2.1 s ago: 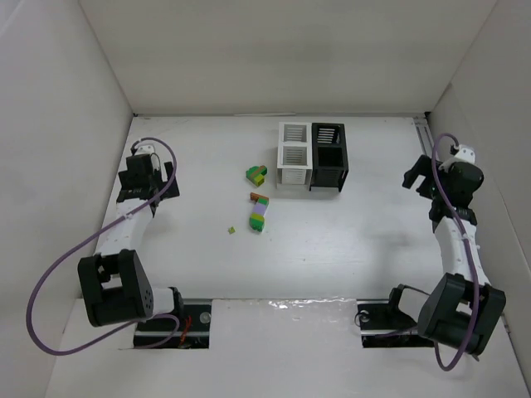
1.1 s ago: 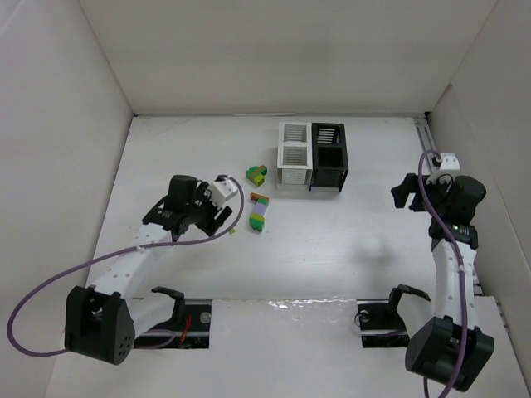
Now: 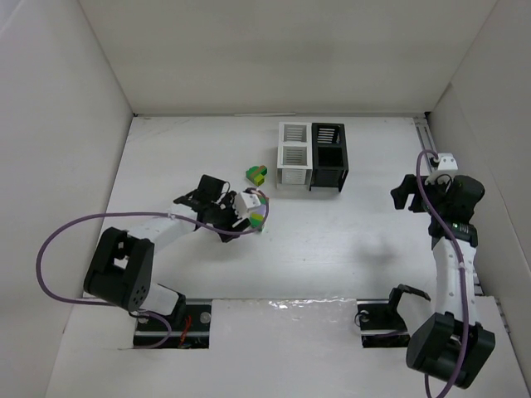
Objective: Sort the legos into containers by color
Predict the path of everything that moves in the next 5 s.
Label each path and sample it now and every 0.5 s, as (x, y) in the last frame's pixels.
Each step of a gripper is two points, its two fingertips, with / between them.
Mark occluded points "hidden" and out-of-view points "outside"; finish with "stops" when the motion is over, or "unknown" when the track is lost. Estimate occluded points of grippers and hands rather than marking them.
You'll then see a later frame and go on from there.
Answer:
large green brick: (256, 225) (256, 225) (256, 225) (256, 225) (255, 224) (253, 221) (251, 219) (251, 219) (250, 221) (247, 226) (246, 229)
robot's left gripper: (232, 218)/(239, 235) (252, 201)/(259, 223) (244, 190)/(246, 202) (247, 188)/(244, 198) (254, 194)/(251, 204) (256, 190)/(251, 200) (257, 185)/(251, 197) (259, 188)/(254, 197) (260, 195)/(257, 199) (258, 199)/(257, 203) (269, 143)/(272, 146)
robot's right gripper: (392, 190)/(415, 189) (390, 191)/(413, 190) (389, 193)/(412, 191) (388, 196)/(410, 193) (387, 196)/(410, 194) (387, 197)/(408, 196) (386, 197)/(408, 196) (386, 197)/(408, 197) (386, 197)/(408, 197) (381, 194)/(400, 193) (347, 186)/(365, 182)

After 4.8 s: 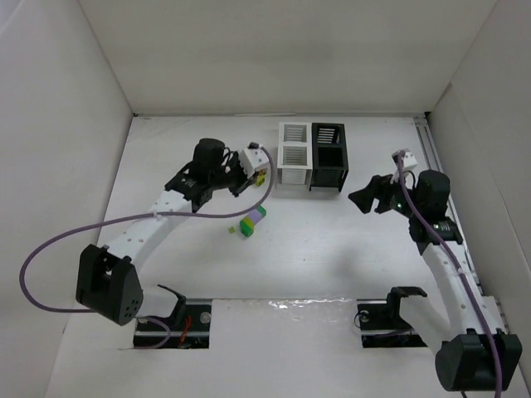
robot's left gripper: (254, 176)/(256, 179) (301, 105)/(304, 108) (297, 132)/(300, 135) (292, 124)/(303, 136) (242, 125)/(262, 135) (179, 143)/(212, 147) (169, 151)/(201, 153) (171, 151)/(203, 154) (173, 153)/(204, 156) stops
robot's right gripper: (350, 193)/(366, 189) (357, 173)/(377, 170) (362, 173)/(382, 172) (362, 174)/(384, 173) (336, 196)/(355, 177) (290, 206)/(283, 185) (278, 214)/(266, 198) (273, 217)/(260, 203) (270, 215)/(257, 201) (269, 216)/(256, 204) (268, 218)/(256, 207)

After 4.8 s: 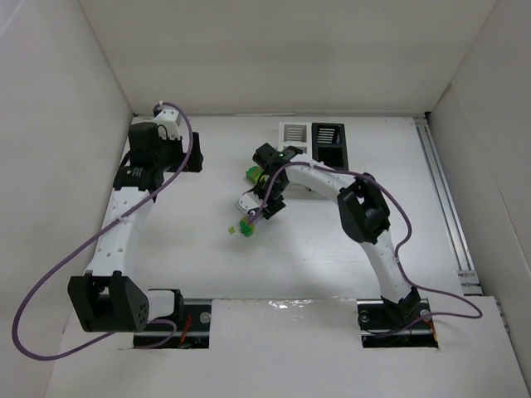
purple brick: (256, 215) (256, 215) (257, 214) (258, 213) hidden (334, 148) hidden hidden hidden hidden (300, 169)
purple brick: (253, 219) (253, 219) (253, 218) (254, 216) (269, 202) (308, 167) (324, 153) (311, 164) (302, 167) (298, 166) (297, 166)
long lime brick: (249, 223) (249, 223) (249, 222) (248, 219) (264, 203) (303, 163) (319, 147) (306, 160) (297, 165) (293, 164) (292, 163)
large green brick: (246, 229) (246, 229) (245, 228) (244, 223) (257, 204) (296, 161) (312, 143) (298, 157) (289, 162) stops
robot's left gripper: (171, 154)/(202, 157) (171, 157)/(202, 160) (169, 158)/(200, 161) (170, 159)/(201, 163) (193, 164)/(219, 175) (220, 140)/(237, 143) (250, 131)/(262, 137) (266, 139)/(276, 152) (276, 145)/(283, 159) (283, 155)/(288, 165) (285, 154)/(287, 158)
robot's right gripper: (268, 217)/(256, 206) (267, 217)/(257, 208) (264, 218)/(255, 209) (262, 217)/(256, 210) (279, 195)/(278, 185) (317, 175)/(324, 166) (320, 160)/(329, 152) (317, 171)/(325, 162) (307, 176)/(313, 166) (305, 173)/(312, 164) (305, 171)/(312, 162)

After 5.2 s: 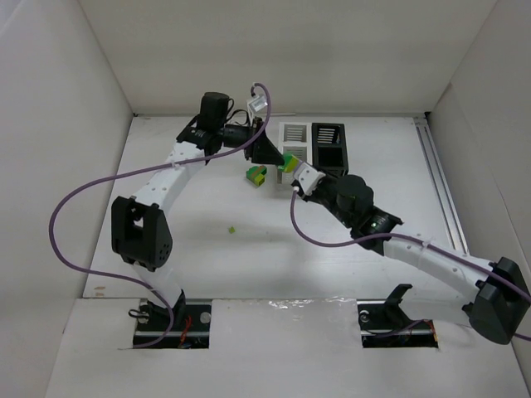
purple brick: (300, 169) (295, 168) (289, 167) (282, 163) (277, 158) (275, 156) (275, 156) (278, 158) (286, 167) (286, 169) (295, 178)
purple brick: (296, 167) (290, 166) (283, 165) (276, 161) (271, 156) (269, 154) (269, 154) (272, 157) (280, 165) (280, 167) (275, 163)
long lime brick: (291, 164) (284, 164) (276, 163) (269, 160) (265, 155) (261, 153) (262, 153) (265, 155) (274, 164) (274, 165) (267, 162)
large green brick: (285, 162) (278, 161) (270, 161) (262, 157) (257, 153) (255, 152) (255, 152) (258, 153) (267, 161) (268, 163) (261, 159)
robot's left gripper: (283, 157)/(284, 160) (272, 145)/(274, 148) (267, 156)/(270, 159) (258, 153)/(262, 157) (255, 150)/(259, 153) (251, 148)/(255, 151) (252, 149)/(256, 152) (256, 148)/(259, 152) (265, 156)/(266, 160) (266, 158)/(266, 162) (257, 153)/(257, 157)
robot's right gripper: (306, 175)/(312, 166) (317, 198)/(324, 189) (307, 178)/(312, 172) (317, 128)/(323, 129) (326, 120)/(335, 122) (328, 119)/(336, 121) (321, 124)/(338, 127) (315, 135)/(321, 134) (286, 169)/(284, 162) (284, 175)/(284, 171) (298, 186)/(298, 181)

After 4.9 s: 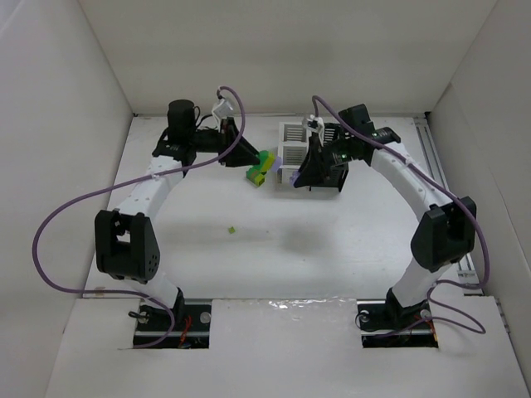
purple brick: (275, 164) (272, 159) (273, 155) (274, 153) (280, 159) (285, 167) (287, 170) (287, 171) (320, 174) hidden (326, 165)
long lime brick: (268, 163) (265, 158) (264, 154) (267, 152) (272, 158) (278, 165) (281, 168) (281, 170) (280, 160) stops
large green brick: (261, 160) (258, 156) (258, 153) (259, 151) (266, 156) (271, 163) (274, 166) (275, 167) (273, 158) stops
robot's left gripper: (260, 155)/(260, 160) (255, 150)/(256, 155) (255, 147)/(256, 152) (257, 146)/(259, 151) (264, 151)/(264, 156) (270, 158)/(269, 164) (274, 161)/(273, 168) (273, 161)/(273, 168) (272, 153)/(272, 160) stops
robot's right gripper: (294, 184)/(294, 179) (303, 165)/(307, 160) (322, 143)/(330, 139) (321, 158)/(339, 148) (300, 164)/(302, 145) (296, 192)/(292, 174) (284, 188)/(283, 171) (281, 179)/(282, 172) (316, 182)/(319, 176) (322, 165)/(327, 160) (323, 157)/(334, 148)

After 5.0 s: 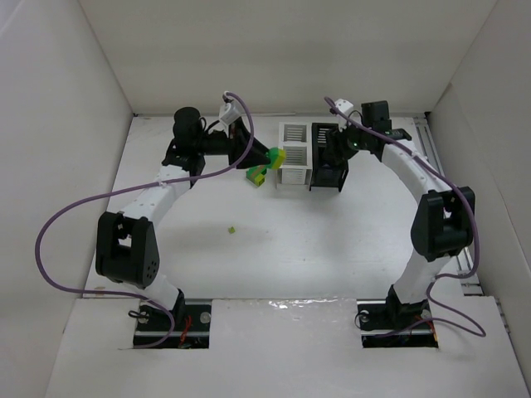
long lime brick: (279, 158) (282, 162) (285, 165) (285, 167) (290, 174) (326, 172) hidden hidden (290, 161) hidden hidden
large green brick: (272, 158) (275, 161) (278, 164) (280, 165) (274, 153) (277, 137) (261, 116) (252, 116) (250, 120) (275, 114) (313, 117)
robot's left gripper: (270, 152)/(271, 159) (271, 154)/(271, 160) (277, 159)/(277, 165) (279, 160)/(279, 166) (276, 152)/(276, 158) (275, 131)/(276, 137) (259, 110)/(263, 114) (247, 113)/(252, 117) (246, 118)/(251, 121) (265, 111)/(270, 115) (320, 123)/(325, 126)
robot's right gripper: (323, 157)/(334, 148) (313, 155)/(319, 142) (287, 174)/(288, 158) (281, 170)/(281, 163) (287, 176)/(287, 169) (326, 177)/(330, 172) (286, 159)/(293, 154) (286, 146)/(294, 142) (290, 152)/(298, 147) (307, 140)/(327, 129) (357, 139)/(382, 132)

